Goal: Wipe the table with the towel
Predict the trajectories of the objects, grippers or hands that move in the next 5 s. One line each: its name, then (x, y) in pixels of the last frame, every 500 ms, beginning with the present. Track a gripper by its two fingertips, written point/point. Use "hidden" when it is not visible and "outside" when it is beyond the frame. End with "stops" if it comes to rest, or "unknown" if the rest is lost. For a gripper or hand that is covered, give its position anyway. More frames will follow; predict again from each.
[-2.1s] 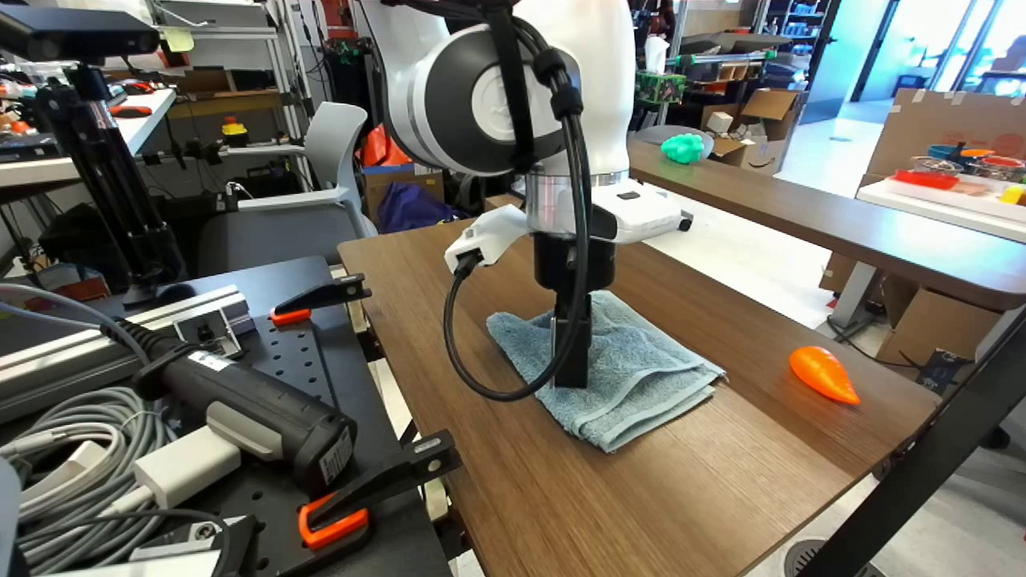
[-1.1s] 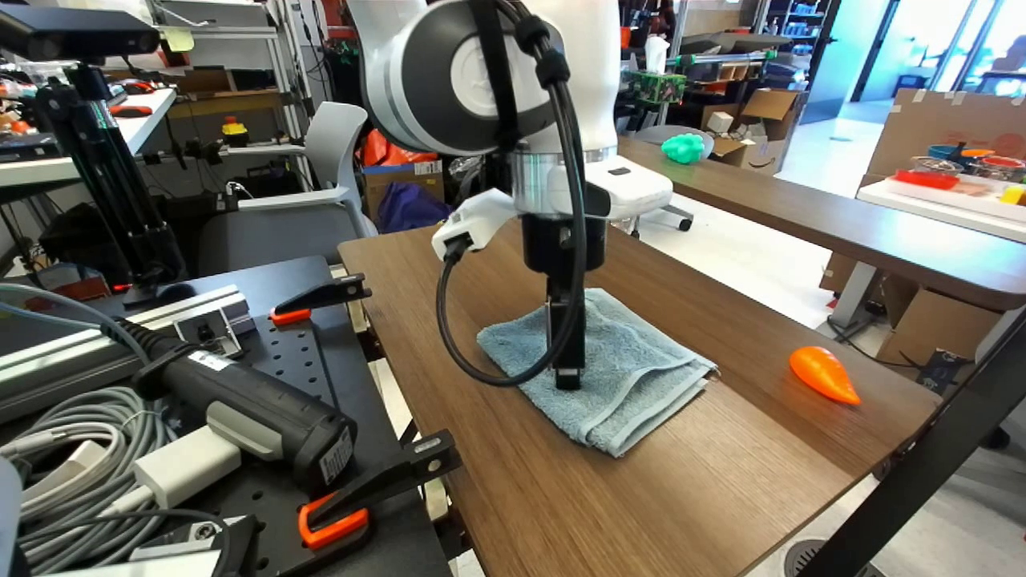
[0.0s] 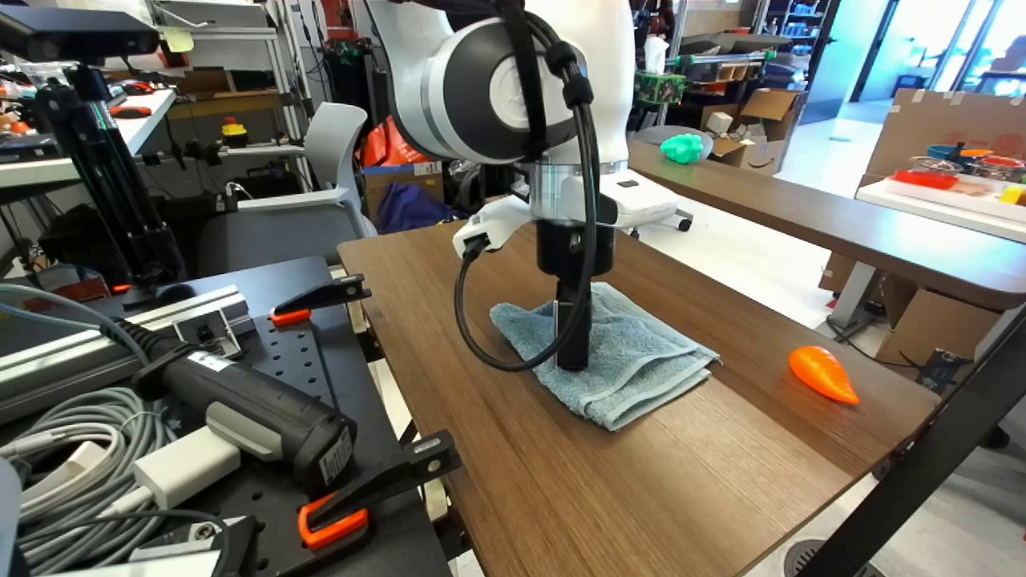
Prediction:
blue towel: (604, 353) (573, 287) (571, 248) (580, 234) (579, 250) (641, 317) (624, 350) (606, 361) (601, 403) (585, 465) (558, 474)
gripper: (571, 386)/(571, 345) (545, 315)/(545, 283) (551, 271)/(558, 241) (553, 251)/(563, 222) (555, 272)/(555, 243) (623, 355)/(619, 317) (609, 383)/(587, 345) (600, 393)/(573, 354) (608, 422)/(560, 384) (610, 527)/(535, 462) (589, 522)/(516, 457)

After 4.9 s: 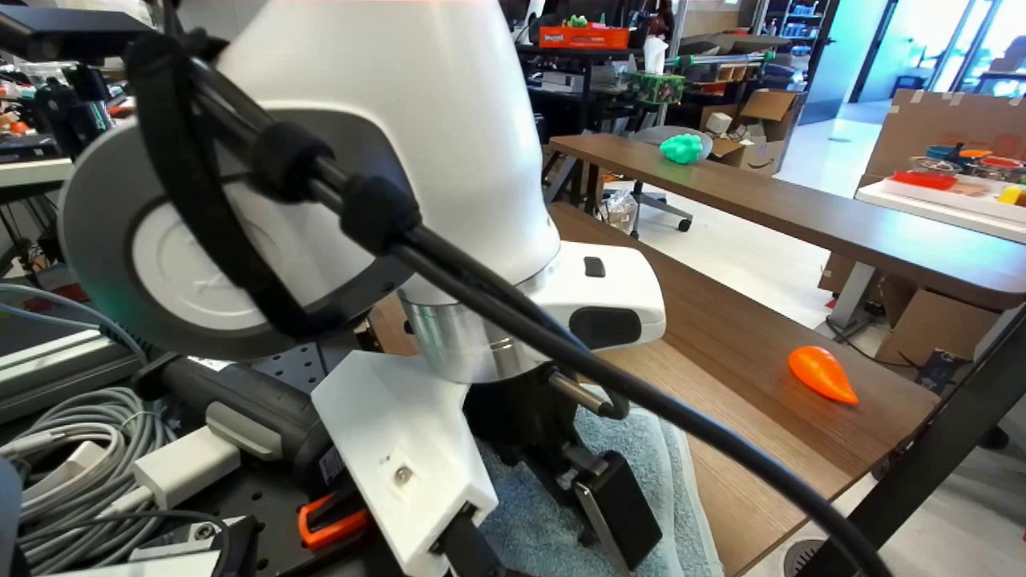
blue towel: (564, 510) (538, 378) (489, 309) (445, 288) (431, 282) (429, 280) (411, 268) (422, 254) (473, 240) (520, 238) (547, 246)
gripper: (597, 549)/(519, 477) (560, 424)/(502, 379) (508, 348)/(459, 320) (460, 317)/(413, 300) (451, 309)/(403, 297) (450, 311)/(404, 293) (428, 297)/(380, 280) (431, 281)/(388, 265) (491, 260)/(457, 236) (531, 255)/(505, 227) (542, 253)/(522, 222)

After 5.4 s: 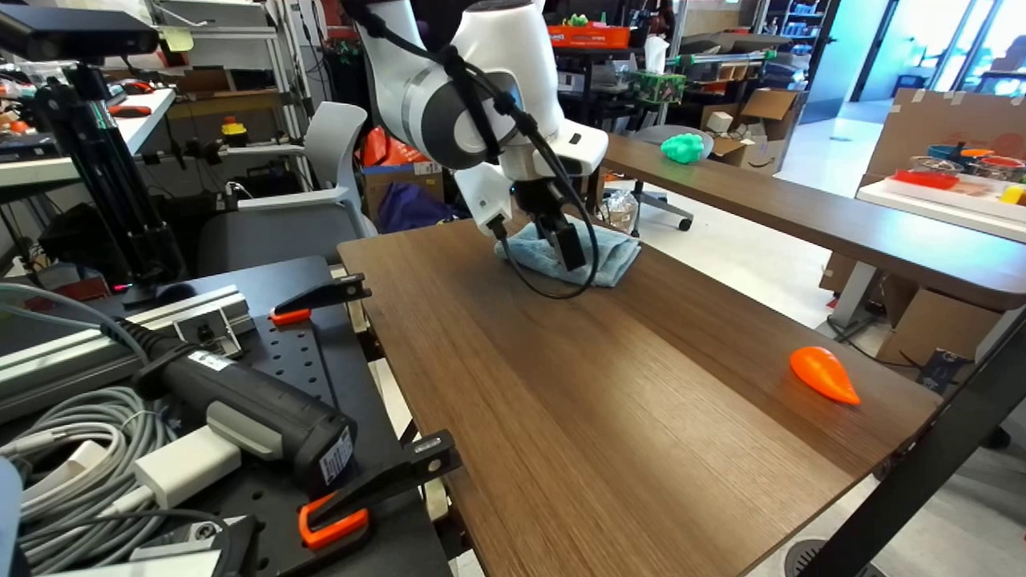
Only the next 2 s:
blue towel: (569, 252) (557, 310) (543, 344) (535, 359) (535, 359)
gripper: (568, 273)/(547, 242) (574, 334)/(541, 298) (522, 366)/(474, 332) (623, 404)/(564, 362) (631, 397)/(573, 356)

